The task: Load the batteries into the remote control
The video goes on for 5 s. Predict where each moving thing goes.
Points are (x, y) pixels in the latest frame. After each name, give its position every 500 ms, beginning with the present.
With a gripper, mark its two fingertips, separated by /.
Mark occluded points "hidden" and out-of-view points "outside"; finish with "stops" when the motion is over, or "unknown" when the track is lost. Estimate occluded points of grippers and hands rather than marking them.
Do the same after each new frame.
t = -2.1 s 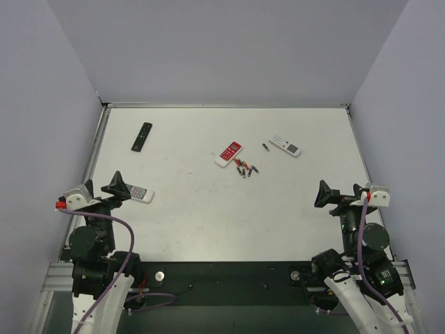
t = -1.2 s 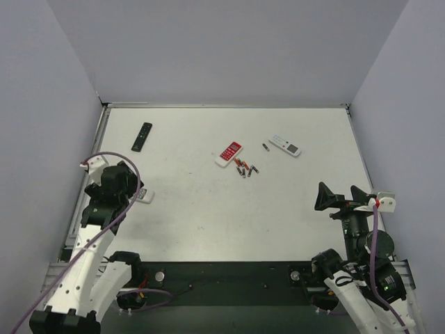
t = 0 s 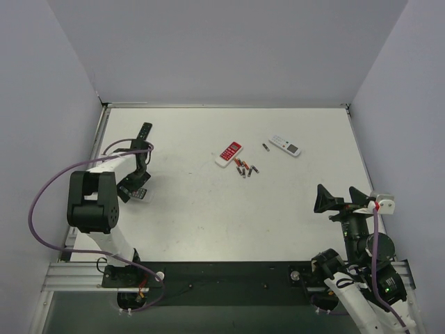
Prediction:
white remote control with grey keypad: (138, 193) (137, 197) (152, 194) (178, 185) (197, 183) (202, 182) (200, 182) (203, 185) (205, 188) (205, 190) (205, 192)
robot's left gripper: (125, 202)/(139, 187) (129, 202)/(138, 191) (143, 196)/(153, 185) (176, 185)/(184, 178) (199, 184)/(204, 184) (199, 177)/(203, 179) (197, 178)/(201, 179) (200, 179)/(204, 180) (191, 179)/(200, 180) (190, 184)/(205, 182) (201, 192)/(211, 189)
robot's right gripper: (320, 184)/(348, 185) (320, 185)/(347, 186) (285, 183)/(309, 179) (241, 187)/(257, 186) (212, 190)/(224, 192) (206, 190)/(213, 192) (205, 193)/(208, 194) (198, 197)/(199, 197) (202, 203)/(205, 200) (209, 208)/(217, 200) (212, 209)/(221, 201)

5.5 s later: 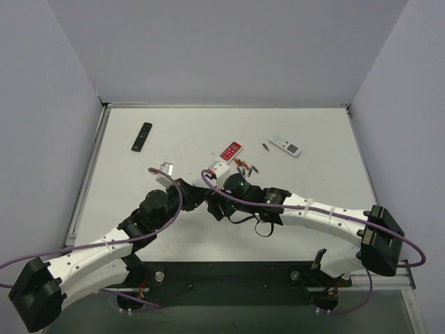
white remote control with grey keypad: (204, 194) (200, 195) (196, 194) (194, 192) (192, 189) (188, 184) stops
white battery cover: hidden hidden (208, 202) (206, 199) (205, 195) (203, 189) stops
robot's left gripper: (207, 189)/(210, 189) (196, 199)/(199, 198) (193, 189)/(194, 188) (191, 186)/(192, 184) (187, 184)/(188, 182) (184, 181)/(184, 179) stops
robot's right gripper: (209, 208)/(218, 200) (216, 199)/(235, 193) (208, 194)/(222, 199) (206, 193)/(215, 197) (209, 192)/(213, 195) (209, 191)/(217, 196) (207, 187)/(214, 191) (204, 188)/(208, 191) (203, 187)/(204, 188) stops

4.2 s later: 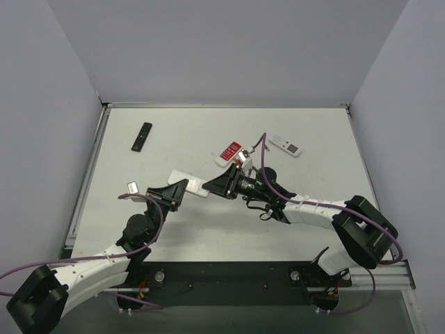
robot's right gripper: (203, 186)/(204, 187) (203, 187)/(204, 188) (204, 189)/(205, 190) (208, 189)/(209, 190) (209, 189)/(215, 194) (200, 180)/(207, 185) (197, 184)/(202, 187) (199, 185)/(200, 186) (200, 187)/(201, 188) (206, 186)/(208, 188) (208, 188)/(210, 190)

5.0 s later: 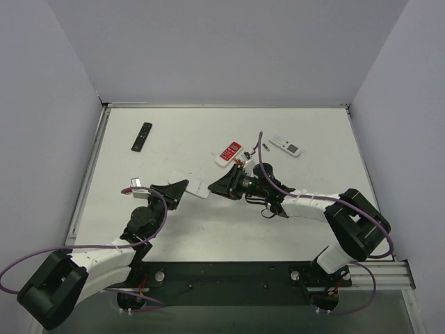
white remote control with grey keypad: (189, 185) (189, 185) (188, 184) (178, 182) (174, 184) (178, 189) (181, 190) (190, 201) (194, 207) (196, 210) (196, 211)
white battery cover: (204, 191) (205, 190) (206, 190) (216, 189) (228, 199) (231, 206) stops
robot's left gripper: (186, 182)/(186, 180) (185, 181)/(186, 179) (183, 181)/(183, 178) (173, 179)/(173, 177) (168, 183)/(168, 181) (174, 185)/(174, 183) (177, 186)/(178, 185) (188, 196)/(190, 195) (193, 204)/(195, 203) stops
robot's right gripper: (208, 188)/(210, 190) (208, 188)/(208, 188) (209, 186)/(210, 186) (222, 185)/(222, 186) (232, 198)/(233, 198) (236, 201)/(237, 202) (245, 196)/(257, 201) (261, 165)/(273, 167) (260, 168)/(267, 167) (253, 170)/(259, 168) (254, 170)/(258, 168)

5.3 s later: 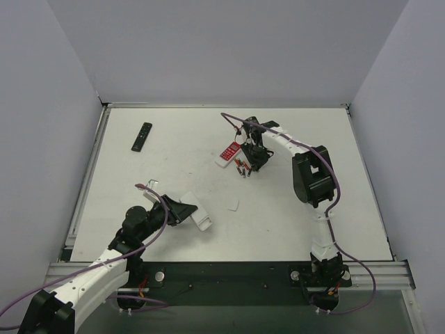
white remote control with grey keypad: (196, 212) (196, 208) (197, 204) (198, 201) (199, 203) (200, 206) (200, 207) (202, 207) stops
small black battery: (254, 169) hidden hidden (218, 197) hidden hidden hidden hidden hidden hidden hidden
robot's left gripper: (194, 206)/(196, 206) (195, 203)/(196, 203) (194, 199)/(195, 199) (196, 195)/(197, 195) (200, 197)/(201, 197) (202, 199)/(203, 200) (202, 200)/(203, 201) (204, 201)/(205, 201) stops
robot's right gripper: (254, 169)/(256, 168) (260, 173)/(260, 173) (230, 179)/(231, 179) (218, 201)/(218, 200) (210, 219)/(210, 219) (210, 222)/(210, 222) stops

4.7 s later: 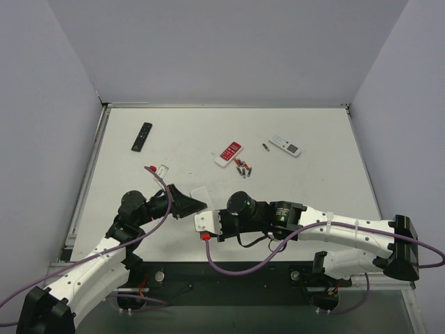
robot's right gripper: (210, 225)/(210, 225) (211, 226)/(211, 225) (211, 227)/(211, 226) (211, 227)/(211, 226) (211, 229)/(211, 227) (214, 232)/(213, 228) (214, 233)/(213, 227) (215, 234)/(213, 224) (212, 230)/(212, 216) (208, 216)/(213, 208) (206, 217)/(209, 213)

